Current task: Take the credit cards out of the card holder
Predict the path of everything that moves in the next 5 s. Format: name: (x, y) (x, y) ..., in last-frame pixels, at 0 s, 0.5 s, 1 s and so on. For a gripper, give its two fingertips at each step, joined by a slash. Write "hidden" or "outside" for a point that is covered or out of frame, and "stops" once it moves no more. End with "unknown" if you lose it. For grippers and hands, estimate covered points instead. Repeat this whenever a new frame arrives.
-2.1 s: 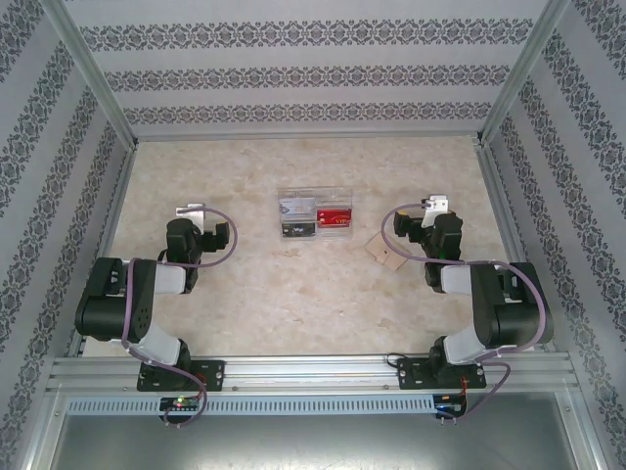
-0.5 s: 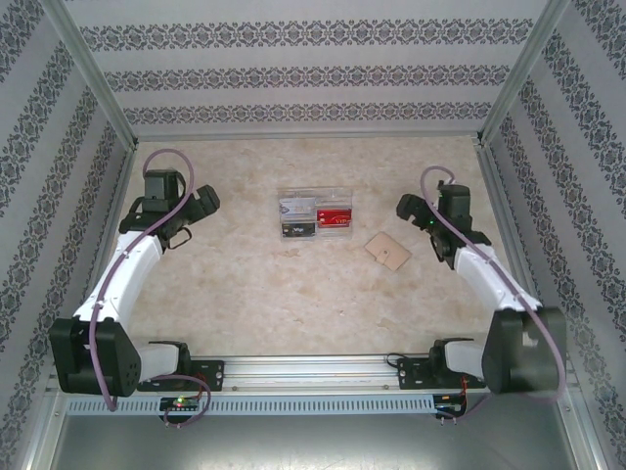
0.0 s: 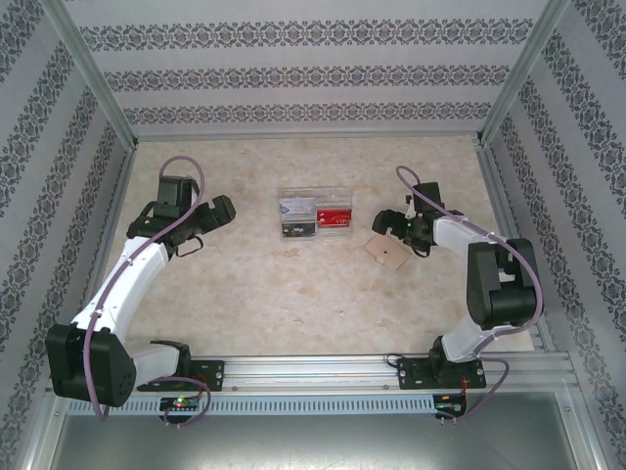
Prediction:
tan card holder: (387, 252) (374, 260) (350, 267) (333, 270) (317, 272) stops
robot's left gripper: (204, 222)/(234, 208) (204, 223)/(235, 209) (209, 229)/(239, 217) (211, 233)/(241, 222) (213, 236)/(243, 225) (241, 259)/(272, 250) (291, 275)/(307, 271) (308, 273)/(322, 271) (307, 276)/(321, 275) (306, 273)/(319, 272) (311, 274)/(311, 274)
robot's right gripper: (379, 225)/(406, 237) (357, 245)/(384, 255) (328, 261)/(358, 267) (329, 260)/(360, 265) (296, 263)/(327, 264) (307, 253)/(338, 255) (348, 251)/(379, 255) (357, 254)/(387, 259) (358, 255)/(387, 260) (358, 255)/(387, 260) (354, 259)/(384, 263)

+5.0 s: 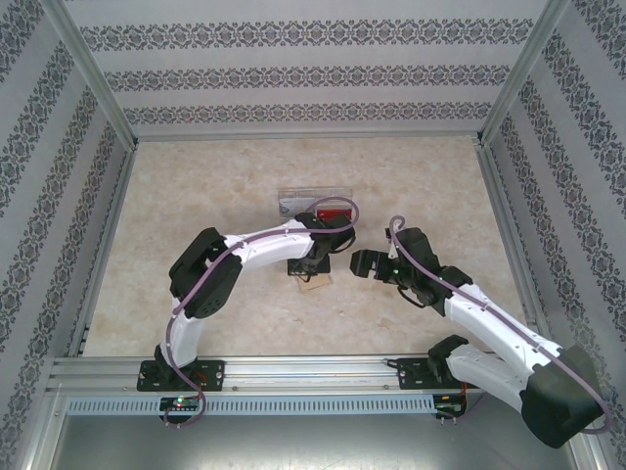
tan card holder: (314, 272) (316, 271) (310, 274) (305, 275) (297, 275) (294, 276) (290, 275) (287, 275) (288, 274) stops
robot's left gripper: (311, 274)/(311, 274) (306, 268)/(306, 268) (310, 259)/(310, 259) (287, 261)/(287, 261) (263, 266)/(263, 266) (261, 272)/(262, 272) (260, 276)/(260, 276) (259, 276)/(259, 276) (253, 265)/(265, 263) (265, 267)/(281, 262) (266, 262)/(283, 256)
robot's right gripper: (354, 259)/(384, 263) (329, 259)/(354, 262) (309, 258)/(330, 261) (316, 263)/(328, 266) (316, 270)/(324, 273) (315, 272)/(315, 272) (311, 259)/(311, 259) (304, 259)/(304, 259) (318, 266)/(319, 266) stops

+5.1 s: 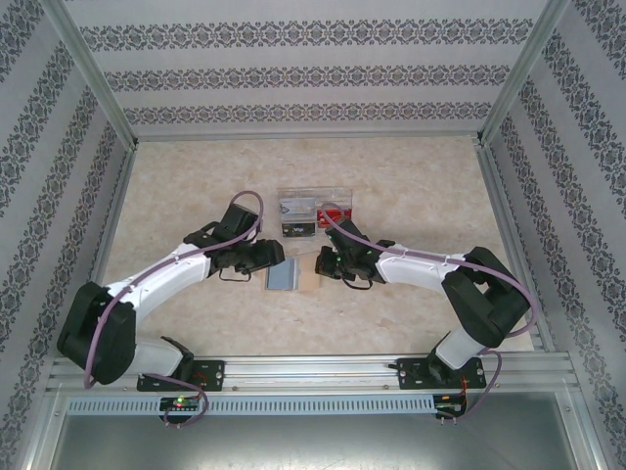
robot's left gripper: (271, 264)/(287, 258) (275, 274)/(290, 269) (279, 276)/(293, 271) (291, 276)/(304, 271) (308, 267)/(318, 264) (286, 261)/(297, 257) (277, 268)/(285, 265) (274, 274)/(282, 271) (277, 275)/(285, 273) stops
robot's right gripper: (318, 265)/(318, 266) (319, 264)/(320, 264) (319, 264)/(320, 265) (320, 266)/(320, 266) (321, 266)/(322, 266) (322, 266)/(322, 266) (318, 257)/(325, 258) (302, 262)/(308, 262) (304, 267)/(310, 268) (304, 267)/(310, 268) (297, 266)/(301, 267)

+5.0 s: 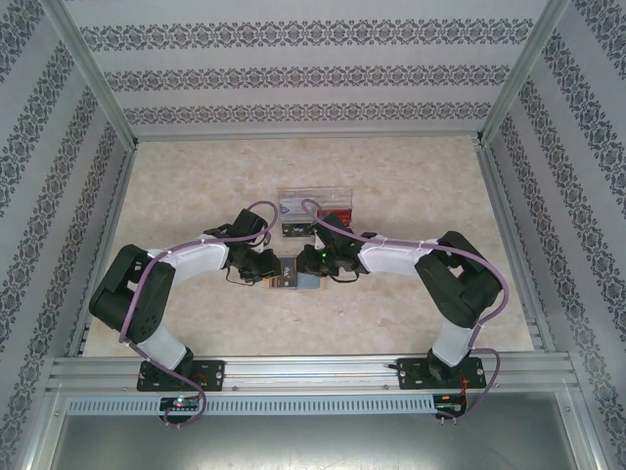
black VIP card: (287, 273) (287, 273) (288, 273) (291, 272) (290, 273) (289, 273) (292, 273) (297, 272) (309, 262) (320, 245) (315, 225)
robot's left gripper: (280, 276)/(285, 274) (280, 276)/(285, 274) (280, 276)/(283, 275) (280, 276)/(280, 276) (280, 276)/(280, 276) (280, 276)/(280, 276) (280, 276)/(280, 276) (280, 276)/(280, 276) (280, 275)/(280, 275) (267, 254)/(287, 248) (231, 238)/(259, 228)
robot's right gripper: (297, 266)/(301, 267) (295, 271)/(298, 271) (296, 271)/(296, 271) (298, 271)/(299, 271) (300, 269)/(305, 271) (296, 268)/(302, 270) (297, 268)/(297, 269) (306, 268)/(307, 269) (321, 263)/(321, 264) (326, 241)/(326, 241) (322, 210)/(323, 209)

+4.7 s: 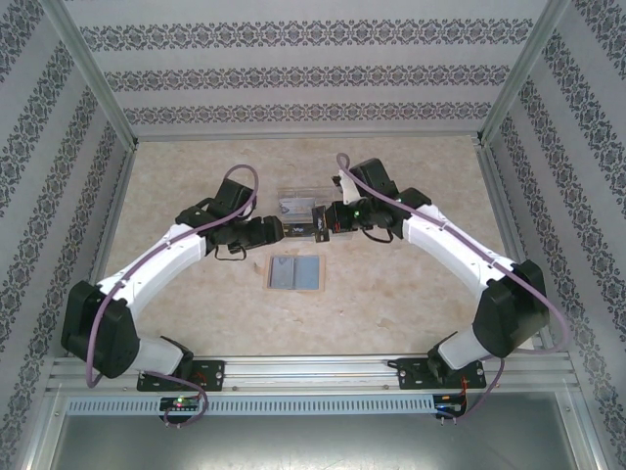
black VIP card: (321, 224) (312, 226) (301, 233) (298, 235) (295, 239) (296, 239) (296, 236) (298, 231) stops
robot's left gripper: (259, 242)/(284, 234) (217, 240)/(250, 228) (204, 246)/(239, 234) (203, 247)/(238, 235) (201, 248)/(236, 235) (201, 249)/(236, 237) (201, 249)/(236, 237) (202, 250)/(236, 237) (216, 251)/(246, 239) (251, 257)/(271, 249) (269, 274)/(285, 270)
robot's right gripper: (326, 219)/(327, 219) (311, 210)/(312, 209) (299, 224)/(299, 223) (296, 224)/(296, 224) (292, 227)/(292, 226) (295, 226)/(295, 225) (297, 230)/(298, 223) (302, 215)/(304, 207) (317, 194)/(317, 193) (328, 239)/(329, 239) (321, 268)/(322, 268)

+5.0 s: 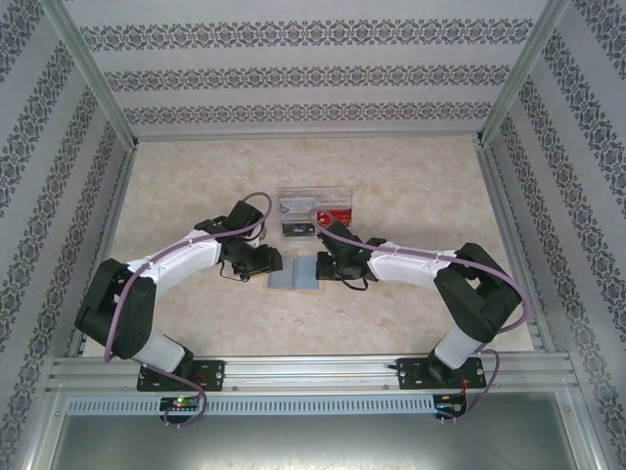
robot's left gripper: (269, 274)/(285, 269) (273, 276)/(288, 272) (276, 280)/(290, 276) (281, 280)/(294, 276) (283, 277)/(304, 272) (282, 276)/(309, 271) (279, 267)/(307, 262) (279, 266)/(283, 265) (278, 274)/(281, 274) stops
robot's right gripper: (321, 268)/(322, 268) (322, 271)/(322, 271) (322, 271)/(323, 272) (321, 272)/(322, 272) (321, 272)/(321, 272) (321, 272)/(322, 272) (324, 262)/(327, 262) (307, 258)/(310, 258) (295, 265)/(298, 266) (294, 267)/(297, 268) (293, 271)/(294, 271)

